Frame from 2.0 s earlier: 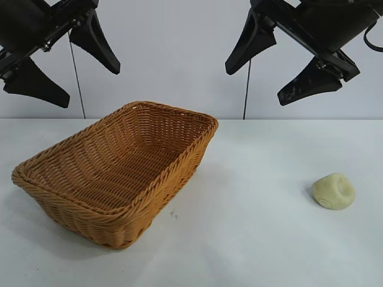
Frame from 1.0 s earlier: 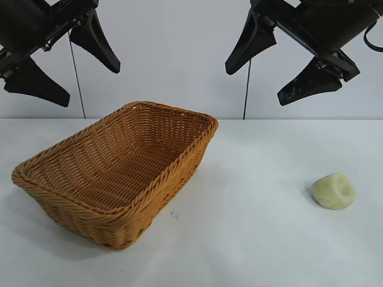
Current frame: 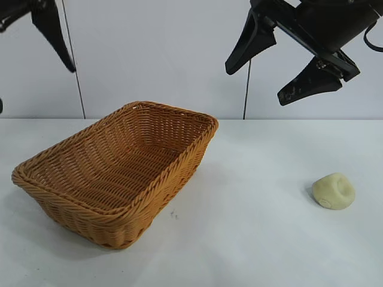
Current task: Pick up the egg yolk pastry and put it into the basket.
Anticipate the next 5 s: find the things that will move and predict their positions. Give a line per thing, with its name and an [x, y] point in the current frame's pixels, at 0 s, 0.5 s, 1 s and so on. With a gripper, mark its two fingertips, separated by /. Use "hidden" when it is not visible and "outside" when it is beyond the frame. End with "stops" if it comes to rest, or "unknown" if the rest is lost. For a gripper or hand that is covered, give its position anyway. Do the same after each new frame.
brown wicker basket: [116, 172] [116, 172] [116, 172] [118, 172] [130, 177] [147, 171] [165, 164] [163, 176] stops
robot's left gripper: [8, 102]/[59, 77] outside/[39, 149] [9, 206]/[55, 172] [35, 235]/[73, 203] [50, 226]/[59, 218] [42, 178]/[52, 173] [80, 160]/[88, 157] [83, 177]/[91, 175] [76, 178]/[104, 172] [52, 132]/[91, 126] outside/[40, 118]

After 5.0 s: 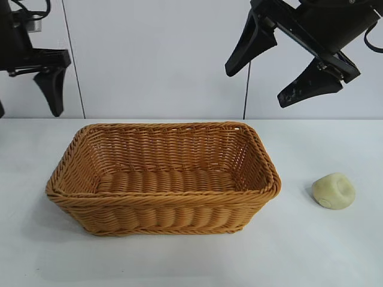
pale yellow egg yolk pastry: [333, 191] [333, 191] [333, 191] [333, 191] [333, 191] [333, 191] [333, 191] [333, 191] [334, 190] [337, 185] [339, 119]
robot's left gripper: [6, 119]/[47, 118] outside/[0, 118] outside outside stops
robot's right gripper: [239, 85]/[272, 105] [239, 85]/[272, 105] [239, 85]/[272, 105] [239, 85]/[272, 105] [240, 86]/[273, 105] [299, 109]/[337, 121] [336, 127]/[377, 138] [338, 168]/[378, 175] [316, 190]/[353, 200] [332, 196]/[338, 198] [333, 117]/[337, 118]

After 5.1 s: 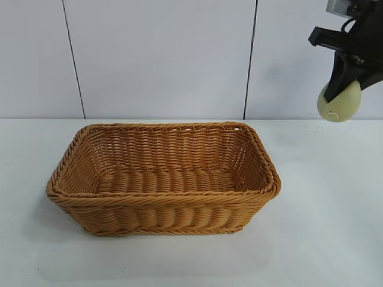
pale yellow egg yolk pastry: [339, 100] [247, 92] [215, 130] [184, 168] [174, 180] stops
robot's right gripper: [332, 106]/[336, 108] [241, 96]/[245, 97] [170, 111]/[174, 112] [172, 181]/[176, 181] [162, 151]/[195, 150] [207, 95]/[240, 92] [310, 85]/[345, 85] [339, 95]/[376, 96] outside outside outside

